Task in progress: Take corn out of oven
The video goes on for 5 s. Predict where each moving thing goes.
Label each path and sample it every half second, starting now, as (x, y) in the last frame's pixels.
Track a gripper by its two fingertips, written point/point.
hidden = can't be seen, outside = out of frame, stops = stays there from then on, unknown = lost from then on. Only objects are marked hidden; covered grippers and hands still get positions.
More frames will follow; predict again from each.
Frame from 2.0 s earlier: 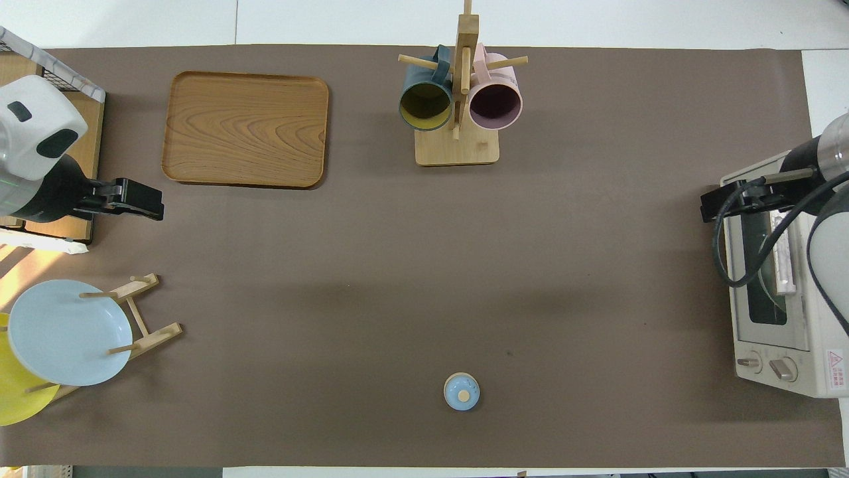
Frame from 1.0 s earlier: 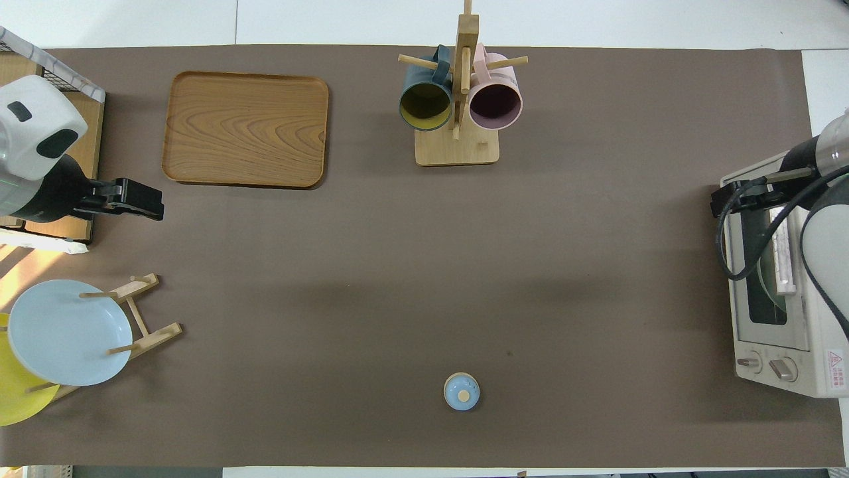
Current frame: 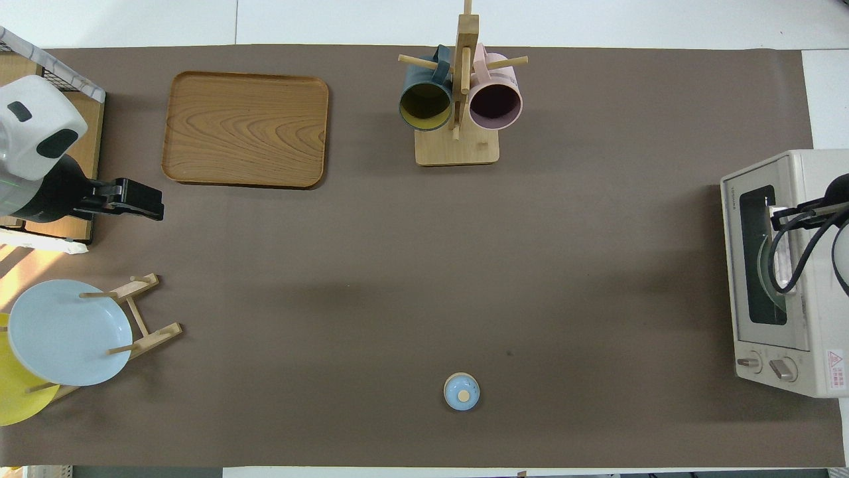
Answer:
toaster oven door: (763, 252) (763, 252) (763, 252) (744, 254) (716, 256) (701, 258) (692, 260) stops
pale green plate: (801, 264) (801, 264) (801, 264) hidden hidden hidden (801, 264) (801, 264) hidden hidden (753, 264)
robot's right gripper: (778, 223)/(778, 223) (784, 232)/(783, 232) (783, 234)/(783, 234) (748, 236)/(747, 236) (686, 240)/(686, 240) (645, 244)/(645, 244) (637, 246)/(636, 246) (605, 247)/(605, 247) (671, 248)/(659, 248) (714, 259)/(676, 258) (719, 269)/(685, 270)

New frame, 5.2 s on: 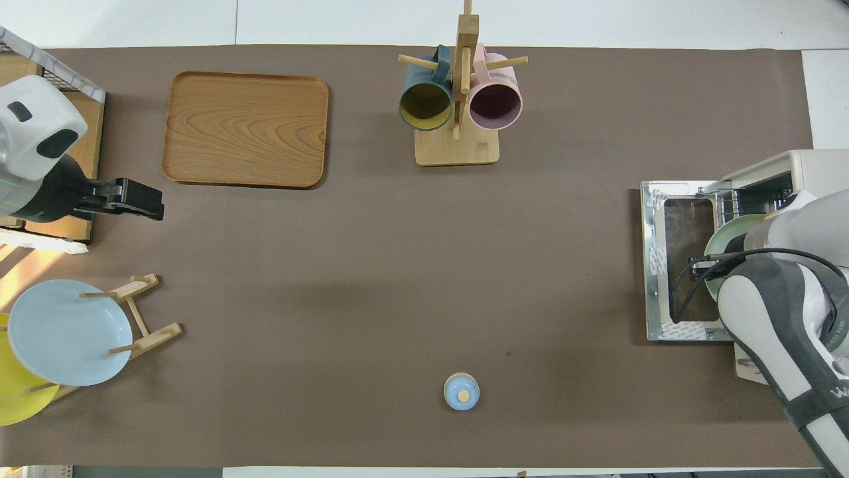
toaster oven door: (690, 260) (690, 260) (690, 260) (690, 260) (690, 260) (690, 260) (690, 260) (690, 260) (690, 260) (693, 259) (721, 256)
pale green plate: (753, 264) (749, 263) hidden hidden (466, 268) (455, 271) stops
yellow corn cob: hidden (753, 260) hidden hidden (484, 268) (463, 271) stops
robot's left gripper: (155, 209)/(87, 210) (155, 209)/(87, 210) (155, 209)/(87, 210) (155, 209)/(87, 210) (155, 209)/(87, 210) (155, 209)/(87, 210) (176, 210)/(109, 208) (320, 238)/(260, 227) (436, 260)/(384, 248) (472, 272)/(424, 262) (486, 285)/(440, 276)
robot's right gripper: (710, 272)/(690, 273) (690, 269)/(687, 270) (609, 260)/(607, 260) (477, 263)/(476, 263) (417, 268)/(416, 268) (418, 257)/(392, 254) (538, 226)/(514, 224) (604, 253)/(603, 253) (634, 259)/(634, 258) (646, 257)/(646, 257) (735, 250)/(734, 250)

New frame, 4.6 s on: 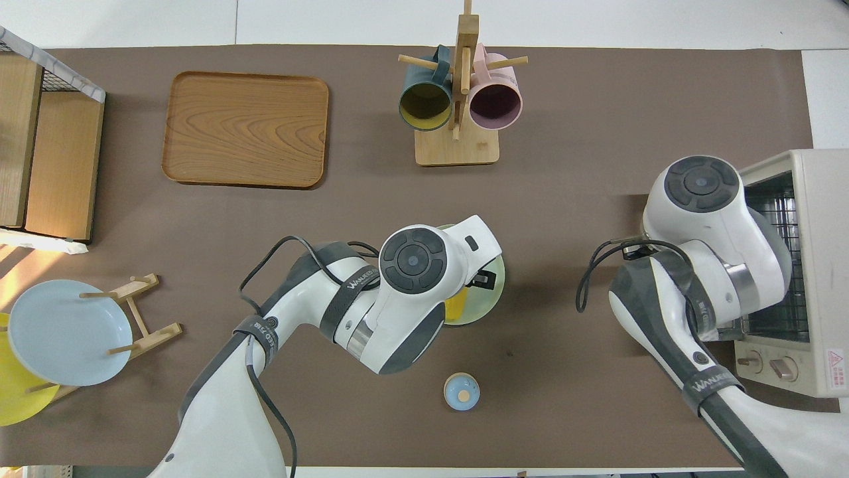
toaster oven door: (694, 259) (727, 255) (762, 252) stops
yellow corn cob: (456, 271) (456, 271) (456, 271) (456, 271) (456, 267) (361, 199) (291, 163) (254, 130) (247, 114) stops
robot's left gripper: (475, 275)/(428, 265) (486, 285)/(440, 276) (482, 279)/(436, 272) (479, 280)/(438, 274) (466, 272)/(442, 270) (379, 202)/(351, 205) (273, 152)/(247, 159) (262, 119)/(239, 124) (261, 118)/(233, 124) (251, 103)/(202, 112) (187, 122)/(125, 133)
robot's right gripper: (653, 256)/(653, 256) (753, 250)/(752, 250) (782, 251)/(781, 251) (782, 230)/(735, 237) (773, 216)/(704, 228) (778, 214)/(708, 226) (781, 217)/(711, 227) (784, 217)/(714, 226) (788, 216)/(718, 225) stops

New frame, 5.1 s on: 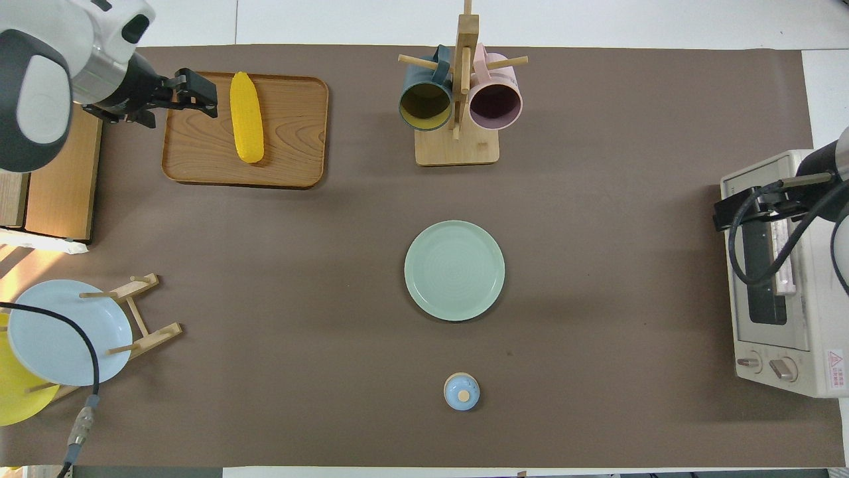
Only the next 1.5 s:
robot's left gripper: (180, 127)/(116, 139) (144, 196)/(74, 207) (153, 219)/(84, 227) (151, 220)/(82, 226)

